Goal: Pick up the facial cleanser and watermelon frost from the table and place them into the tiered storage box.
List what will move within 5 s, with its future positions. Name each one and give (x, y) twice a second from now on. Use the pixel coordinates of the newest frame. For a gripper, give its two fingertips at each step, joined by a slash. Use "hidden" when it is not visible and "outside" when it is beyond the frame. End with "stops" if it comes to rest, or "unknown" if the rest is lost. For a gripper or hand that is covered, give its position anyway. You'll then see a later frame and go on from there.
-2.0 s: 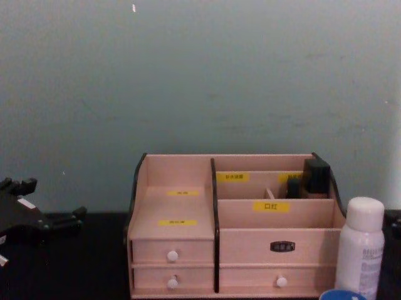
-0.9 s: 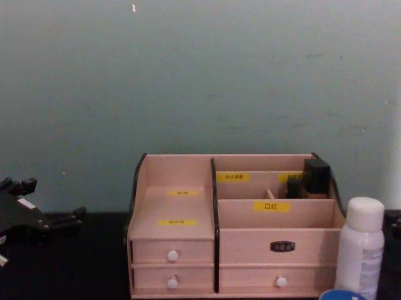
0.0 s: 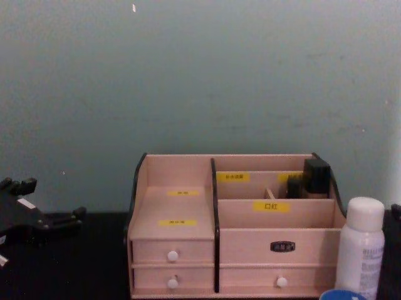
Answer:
robot's right gripper: (400, 210)/outside outside outside outside (373, 283)/outside (366, 276)/outside (357, 269)/(397, 244) (349, 262)/(387, 238) (341, 259)/(379, 236) (337, 259)/(375, 238) (335, 259)/(373, 239)

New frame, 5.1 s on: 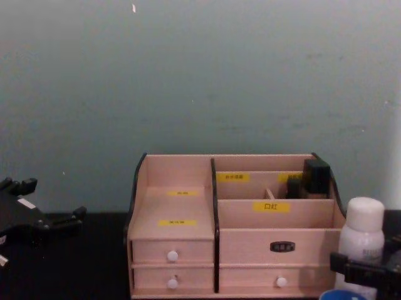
white spray bottle: (360, 256) (360, 256) (360, 256) (361, 256) (363, 252) (368, 233) (366, 199) (346, 177) (326, 164) (309, 152) (295, 141)
robot's right gripper: (335, 260)/(373, 240) (336, 260)/(374, 239) (340, 256)/(368, 241) (343, 255)/(365, 242) (343, 253)/(366, 241) (353, 228)/(376, 216) (351, 185)/(373, 175) (330, 165)/(351, 156) (307, 156)/(328, 147) (294, 142)/(314, 135) (280, 133)/(300, 125)

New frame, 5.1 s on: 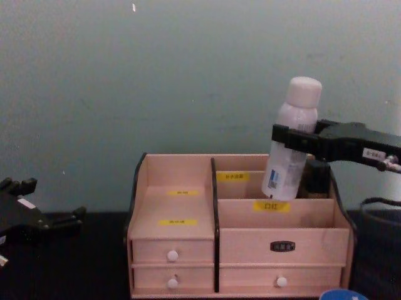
white spray bottle: (292, 139) (280, 133) (270, 133) (263, 136) (258, 143) (255, 150) (253, 157) (253, 163) (253, 168) (253, 172) (252, 176)
robot's right gripper: (277, 131)/(297, 124) (265, 126)/(285, 118) (255, 126)/(275, 119) (248, 130)/(267, 123) (244, 136)/(263, 129) (241, 145)/(261, 137) (239, 152)/(258, 145) (239, 159)/(258, 152) (239, 161)/(258, 154) (239, 161)/(259, 154) (234, 164)/(266, 152)

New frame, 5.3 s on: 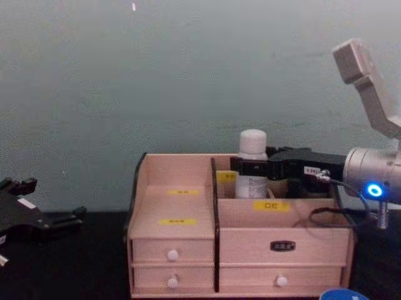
robot's right gripper: (234, 164)/(266, 152) (236, 160)/(268, 147) (261, 149)/(295, 135) (296, 168)/(329, 150) (329, 236)/(359, 210) (340, 289)/(369, 255) outside/(375, 279) outside/(375, 291) outside/(373, 294) outside/(366, 296) outside/(364, 297)

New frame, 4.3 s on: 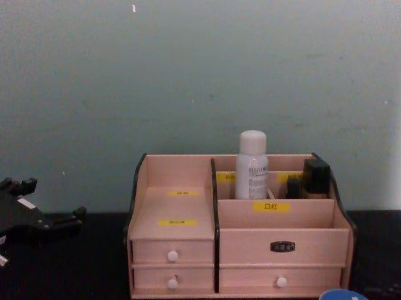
robot's right gripper: outside/(369, 295) outside/(364, 297) outside/(363, 298) outside/(361, 297) outside/(361, 298) outside/(359, 298) outside/(357, 299) outside outside outside outside/(354, 293)

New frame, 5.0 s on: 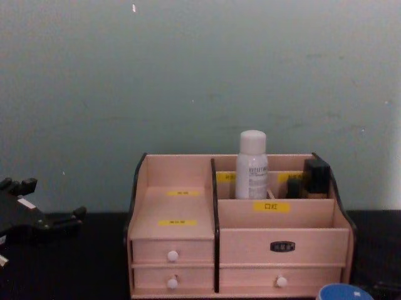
frosted jar with blue lid: (344, 297) (338, 295) (325, 285) (302, 264) (279, 246) (258, 232) (236, 219) (215, 209) (196, 201) (188, 198) (184, 199)
robot's right gripper: outside/(354, 293) outside/(347, 277) (315, 287)/(333, 259) (293, 264)/(310, 235) (268, 244)/(286, 216) (248, 227)/(266, 201) (223, 216)/(242, 190) (198, 205)/(217, 180) (186, 198)/(205, 175) (176, 195)/(196, 173) (172, 196)/(192, 175)

